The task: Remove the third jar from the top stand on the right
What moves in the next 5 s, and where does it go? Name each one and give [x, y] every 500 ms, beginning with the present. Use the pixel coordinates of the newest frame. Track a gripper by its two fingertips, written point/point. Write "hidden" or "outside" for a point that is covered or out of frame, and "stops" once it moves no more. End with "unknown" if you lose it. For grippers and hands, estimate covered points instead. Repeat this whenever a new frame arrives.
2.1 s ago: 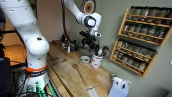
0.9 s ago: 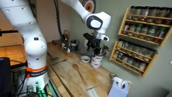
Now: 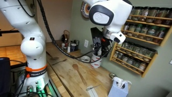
gripper: [101, 58]/[99, 49] [107, 57]/[106, 49] [120, 59]/[123, 50] [133, 56]/[139, 47] [134, 55]/[140, 47] [133, 51]/[138, 43] [132, 52]/[136, 43] [132, 54]/[137, 46] [133, 53]/[138, 44] [135, 53]/[139, 44] [134, 54]/[139, 45]

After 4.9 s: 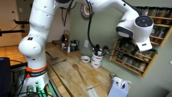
gripper: [134, 54]/[139, 45] [134, 54]/[138, 45] [133, 54]/[137, 45] [132, 54]/[136, 46] [132, 54]/[136, 46] [130, 55]/[134, 46] [130, 55]/[134, 47] [139, 52]/[140, 42] [139, 48]/[135, 39] [135, 46]/[128, 39] [136, 50]/[127, 44]

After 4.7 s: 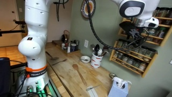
gripper: [135, 46]/[128, 40] [137, 51]/[127, 46] [139, 49]/[128, 45] [140, 50]/[129, 46] [142, 50]/[131, 46] [143, 49]/[132, 44] [144, 49]/[132, 45] [141, 49]/[134, 46] [142, 48]/[135, 46] [143, 46]/[136, 43] [146, 45]/[138, 42]

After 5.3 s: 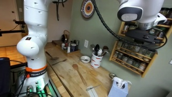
glass spice jar with black lid: [137, 47] [126, 50] [114, 54] [105, 59] [98, 65] [94, 69] [93, 70] [93, 70] [92, 71] [91, 71] [90, 71]
gripper: [143, 44]/[135, 42] [131, 45]/[124, 43] [118, 50]/[112, 48] [109, 57]/[104, 55] [100, 64]/[97, 61] [96, 68]/[93, 65] [97, 68]/[94, 65] [96, 68]/[93, 65] [95, 69]/[92, 66] [94, 69]/[91, 66] [92, 68]/[90, 65]

